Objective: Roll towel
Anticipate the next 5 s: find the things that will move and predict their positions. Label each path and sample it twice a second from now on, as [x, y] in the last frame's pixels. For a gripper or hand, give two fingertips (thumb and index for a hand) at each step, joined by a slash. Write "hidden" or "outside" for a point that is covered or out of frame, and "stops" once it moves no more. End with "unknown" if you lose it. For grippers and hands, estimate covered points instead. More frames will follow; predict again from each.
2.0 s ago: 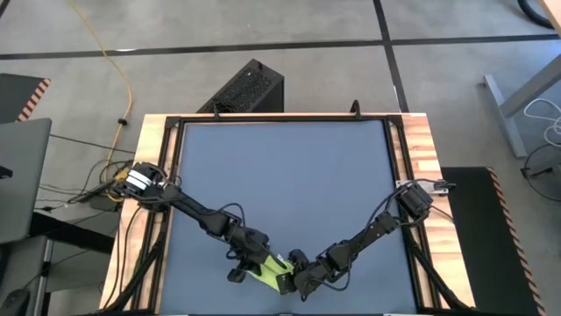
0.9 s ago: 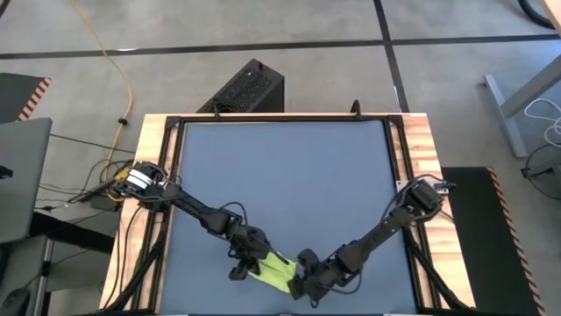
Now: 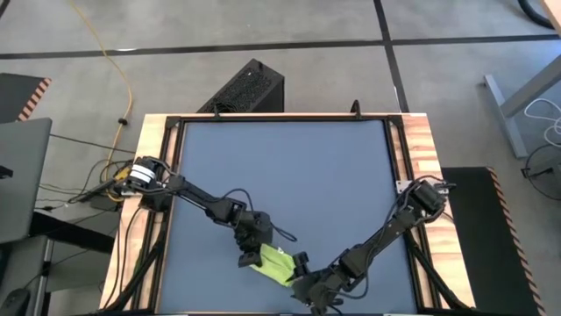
robot's left gripper: [260, 263]/[260, 263] [260, 261]/[260, 261] [260, 260]/[260, 260] [259, 260]/[259, 260] [265, 251]/[264, 253] [271, 259]/[262, 268] [271, 249]/[263, 259] [265, 247]/[263, 249] [258, 255]/[258, 256] [254, 261]/[254, 261] [258, 257]/[258, 257]
robot's right gripper: [291, 295]/[286, 280] [287, 284]/[284, 271] [287, 278]/[287, 277] [294, 282]/[294, 282] [294, 281]/[295, 281] [294, 279]/[294, 279] [293, 279]/[294, 279] [293, 280]/[293, 279] [293, 282]/[294, 282] [291, 281]/[292, 280] [295, 280]/[298, 274]

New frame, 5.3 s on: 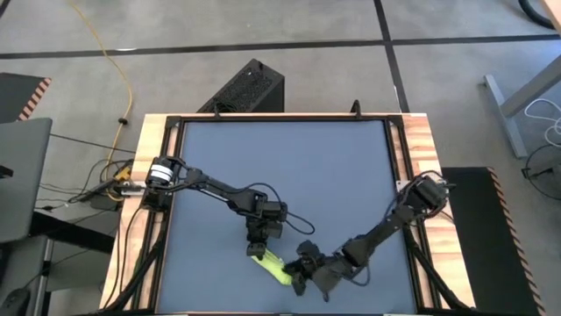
yellow-green towel: [273, 267] [274, 264] [275, 262] [275, 259] [275, 259] [276, 260] [276, 261] [271, 245] [239, 199] [207, 194] [213, 201]
robot's left gripper: [259, 256]/[259, 256] [258, 256]/[258, 256] [258, 243]/[258, 247] [252, 238]/[248, 243] [274, 253]/[267, 263] [277, 249]/[270, 262] [274, 248]/[270, 258] [264, 240]/[264, 241] [228, 197]/[228, 198] [201, 194]/[202, 194] [210, 208]/[212, 208]
robot's right gripper: [284, 274]/[286, 270] [280, 272]/[280, 271] [285, 267]/[285, 267] [283, 261]/[284, 261] [285, 261]/[285, 261] [285, 261]/[285, 261] [283, 264]/[285, 263] [290, 269]/[293, 266] [311, 235]/[313, 231] [316, 225]/[317, 221] [316, 226]/[317, 222]

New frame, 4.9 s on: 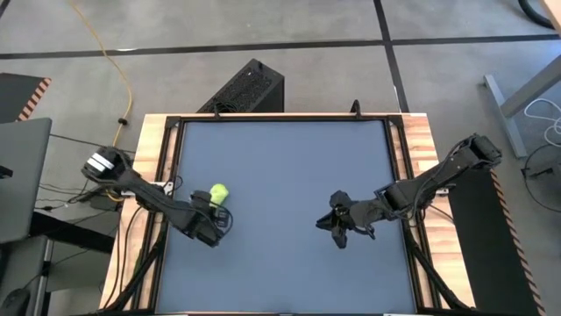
robot's left gripper: [210, 207]/[210, 207] [207, 207]/[215, 212] [207, 199]/[218, 207] [213, 194]/[222, 204] [223, 188]/[229, 194] [217, 188]/[217, 188] [219, 177]/[220, 178] [226, 195]/[226, 195] [222, 187]/[222, 187] [235, 172]/[235, 172] [228, 177]/[228, 177]
robot's right gripper: [316, 226]/[317, 222] [315, 224]/[316, 220] [313, 222]/[314, 219] [312, 221]/[313, 218] [311, 220]/[312, 217] [311, 220]/[312, 217] [311, 220]/[312, 217] [310, 218]/[311, 215] [310, 218]/[311, 216] [304, 207]/[305, 205] [283, 195]/[283, 195]

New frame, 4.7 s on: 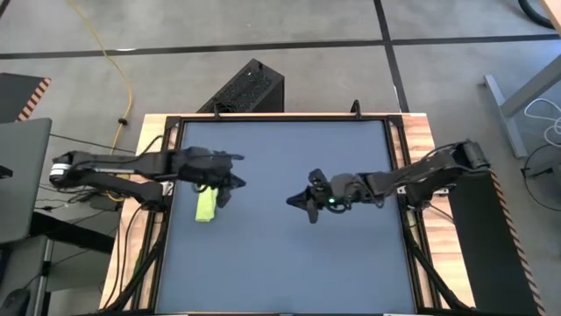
robot's left gripper: [246, 181]/[246, 181] [219, 174]/[219, 174] [218, 173]/[218, 173] [222, 177]/[222, 177] [224, 180]/[224, 180] [225, 184]/[225, 184] stops
robot's right gripper: [289, 202]/[289, 200] [292, 187]/[292, 187] [321, 173]/[321, 173] [330, 174]/[330, 174] [334, 178]/[334, 178] [341, 177]/[341, 177] [349, 177]/[349, 177] stops

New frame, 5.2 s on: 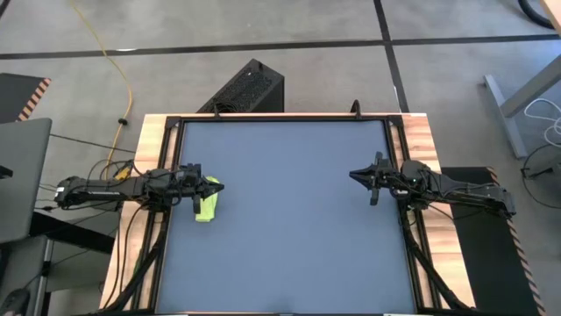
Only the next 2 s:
hand on the right: outside outside [537, 145]/[536, 158] [483, 85]/[466, 104] [415, 3]/[402, 4]

